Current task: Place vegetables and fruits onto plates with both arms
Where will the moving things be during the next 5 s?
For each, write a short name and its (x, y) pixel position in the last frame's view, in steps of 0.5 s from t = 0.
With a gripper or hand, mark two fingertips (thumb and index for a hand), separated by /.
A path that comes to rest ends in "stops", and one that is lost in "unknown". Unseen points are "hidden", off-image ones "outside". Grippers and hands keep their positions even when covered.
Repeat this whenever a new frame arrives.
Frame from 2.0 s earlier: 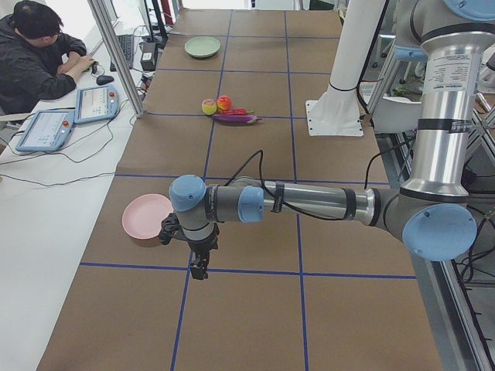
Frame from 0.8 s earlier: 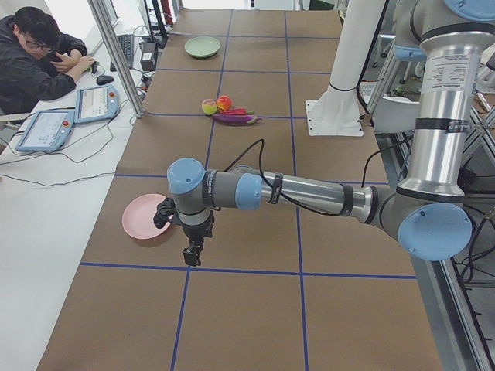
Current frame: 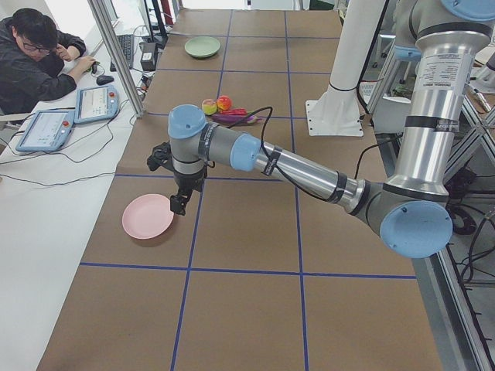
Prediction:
hand on the right: (62, 48)/(56, 49) (61, 47)/(55, 49) (60, 47)/(55, 49) (61, 49)/(56, 52) (63, 54)/(59, 58) (65, 59)/(61, 65) (67, 63)/(63, 70) stops
robot's left gripper: (182, 215)/(198, 193) (183, 183)/(199, 165) (194, 152)/(205, 135) (220, 124)/(224, 108) (242, 113)/(243, 100) (244, 118)/(245, 105) (245, 121)/(247, 109) (244, 126)/(245, 115) (244, 125)/(245, 119) (244, 124)/(244, 119) (237, 123)/(237, 118)
robot's right gripper: (250, 7)/(248, 2) (247, 9)/(246, 4) (247, 10)/(245, 6) (247, 10)/(245, 6) (247, 10)/(245, 6) (247, 10)/(245, 6) (247, 10)/(245, 6) (246, 10)/(244, 6) (246, 10)/(244, 6) (245, 10)/(243, 6) (240, 7)/(238, 3)

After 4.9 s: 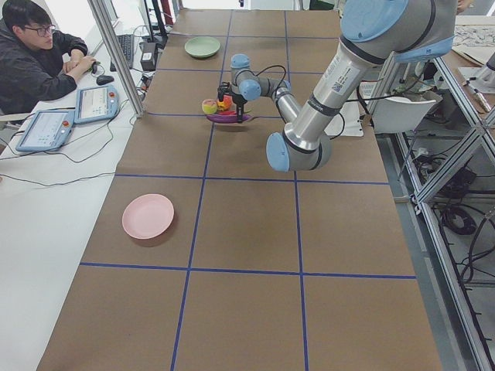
purple eggplant: (230, 118) (213, 119) (193, 124) (167, 141) (153, 171) (139, 200) (138, 213) (137, 221) stops
hand on the right: (67, 63)/(63, 70) (67, 63)/(63, 70) (67, 63)/(63, 70) (67, 63)/(63, 70) (67, 63)/(63, 70) (67, 63)/(63, 70) (66, 58)/(61, 63) (65, 53)/(59, 58) stops
robot's left gripper: (240, 123)/(240, 119) (226, 121)/(226, 117) (206, 126)/(207, 121) (178, 147)/(180, 142) (157, 181)/(159, 176) (150, 205)/(153, 200) (150, 216)/(153, 211) (146, 223)/(153, 214) stops
robot's right gripper: (242, 8)/(240, 4) (230, 7)/(229, 2) (220, 18)/(220, 12) (217, 37)/(218, 30) (217, 57)/(217, 50) (215, 70)/(216, 61) (215, 79)/(216, 70) (217, 89)/(216, 80) (220, 95)/(217, 85) (222, 100)/(217, 90) (225, 104)/(220, 93)

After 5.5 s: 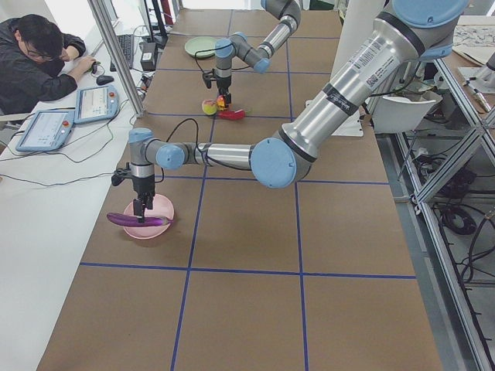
red chili pepper: (233, 114) (233, 114) (233, 114) (233, 114) (233, 114) (232, 114) (231, 114) (230, 114) (224, 113) (206, 111) (186, 118)
red-orange pomegranate: (224, 103) (222, 99) (216, 85) (208, 66) (202, 49) (198, 36) (201, 33) (204, 31) (206, 29) (206, 32) (208, 37)
hand on the right: (63, 50)/(59, 54) (63, 50)/(59, 54) (63, 50)/(59, 54) (63, 50)/(59, 54) (63, 50)/(59, 54) (63, 50)/(59, 54) (64, 51)/(59, 55) (64, 51)/(59, 55) (65, 53)/(60, 59) (66, 61)/(63, 68) (67, 62)/(63, 69)
robot's left gripper: (142, 222)/(150, 210) (142, 211)/(151, 198) (160, 175)/(167, 161) (198, 137)/(201, 124) (226, 113)/(226, 101) (232, 114)/(232, 102) (238, 118)/(238, 107) (241, 120)/(241, 111) (237, 118)/(237, 114) (218, 116)/(218, 112) (202, 116)/(202, 112)
robot's right gripper: (226, 108)/(221, 98) (225, 106)/(220, 98) (219, 92)/(216, 84) (208, 70)/(205, 62) (202, 51)/(198, 43) (200, 38)/(196, 30) (204, 34)/(200, 27) (207, 34)/(203, 27) (208, 34)/(205, 27) (208, 37)/(205, 30) (213, 43)/(209, 36)

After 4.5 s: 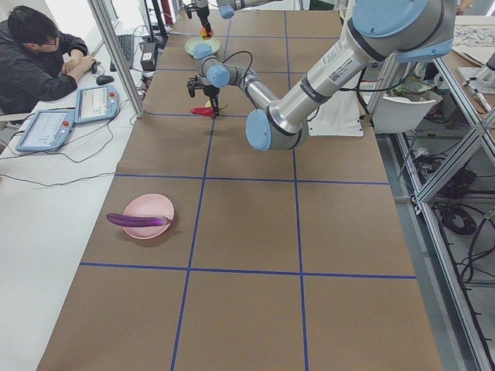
red chili pepper: (205, 111) (185, 119) (165, 126) (147, 143) (136, 179) (142, 191) (145, 202) (147, 207) (150, 211) stops
red-orange pomegranate: (207, 32) (209, 38) (211, 43) (212, 46) (212, 46) (212, 46) (212, 46) (212, 46) (212, 46) hidden hidden
hand on the left: (88, 60)/(95, 61) (89, 58)/(96, 59) (90, 57)/(97, 58) (91, 56)/(98, 56) (91, 56)/(99, 56) (93, 58)/(100, 59) (94, 59)/(101, 61) (91, 62)/(98, 64) (86, 65)/(93, 67) (83, 68)/(90, 71) (80, 71)/(86, 74)
robot's left gripper: (217, 116)/(217, 112) (201, 116)/(201, 112) (178, 124)/(179, 120) (155, 152)/(158, 148) (147, 188)/(151, 183) (153, 204)/(157, 199) (155, 212)/(159, 208) (151, 213)/(159, 204) (141, 209)/(152, 197) (137, 196)/(148, 183) (136, 193)/(148, 179)
robot's right gripper: (209, 37)/(205, 30) (213, 43)/(209, 36) (214, 48)/(210, 42) (211, 46)/(206, 38) (206, 40)/(202, 33) (202, 37)/(201, 30) (205, 41)/(205, 35) (210, 52)/(211, 47) (215, 70)/(217, 63) (215, 89)/(217, 80) (214, 101)/(216, 90)

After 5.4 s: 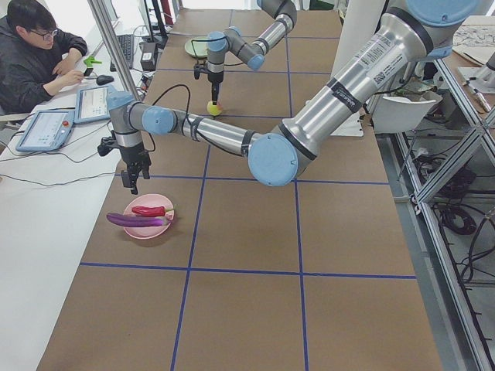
yellow-green peach: (214, 107) hidden hidden hidden hidden hidden (186, 35) (187, 33) (190, 32) (197, 37) (197, 40)
small black tool: (88, 72) (85, 74) (82, 75) (80, 77) stops
robot's left gripper: (136, 193)/(147, 180) (136, 194)/(147, 180) (135, 187)/(147, 173) (153, 172)/(163, 159) (190, 171)/(198, 155) (199, 173)/(207, 156) (199, 181)/(206, 163) (197, 184)/(206, 166) stops
robot's right gripper: (214, 105)/(215, 94) (213, 109)/(213, 98) (216, 113)/(216, 102) (215, 112)/(215, 102) (206, 98)/(207, 89) (196, 72)/(197, 65) (190, 46)/(189, 39) (188, 34)/(187, 26) (194, 38)/(193, 30) (200, 42)/(200, 34) (202, 38)/(201, 30)

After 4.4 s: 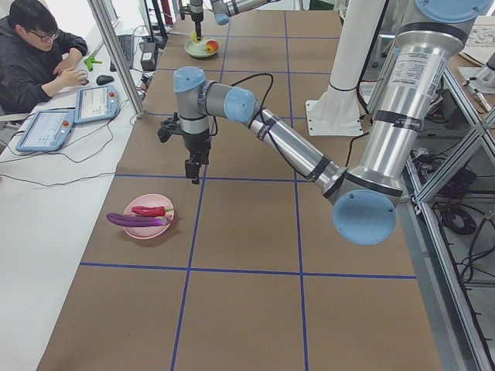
hand on the left: (77, 71)/(87, 74) (73, 67)/(82, 72) (69, 64)/(77, 69) (63, 60)/(71, 66) stops
hand on the right: (60, 65)/(55, 73) (61, 63)/(59, 71) (63, 61)/(62, 69) (63, 59)/(66, 67) stops
robot's left gripper: (196, 183)/(205, 165) (194, 183)/(204, 165) (194, 187)/(204, 169) (192, 198)/(204, 179) (189, 224)/(203, 201) (201, 249)/(214, 224) (207, 260)/(219, 234) (210, 276)/(222, 249) (204, 279)/(217, 253) (202, 277)/(215, 251) (201, 274)/(214, 248)
robot's right gripper: (199, 41)/(198, 33) (201, 40)/(201, 32) (205, 27)/(204, 20) (219, 14)/(219, 8) (234, 5)/outside (243, 6)/(243, 1) (250, 8)/(250, 3) (251, 9)/(252, 3) (252, 8)/(252, 2) stops

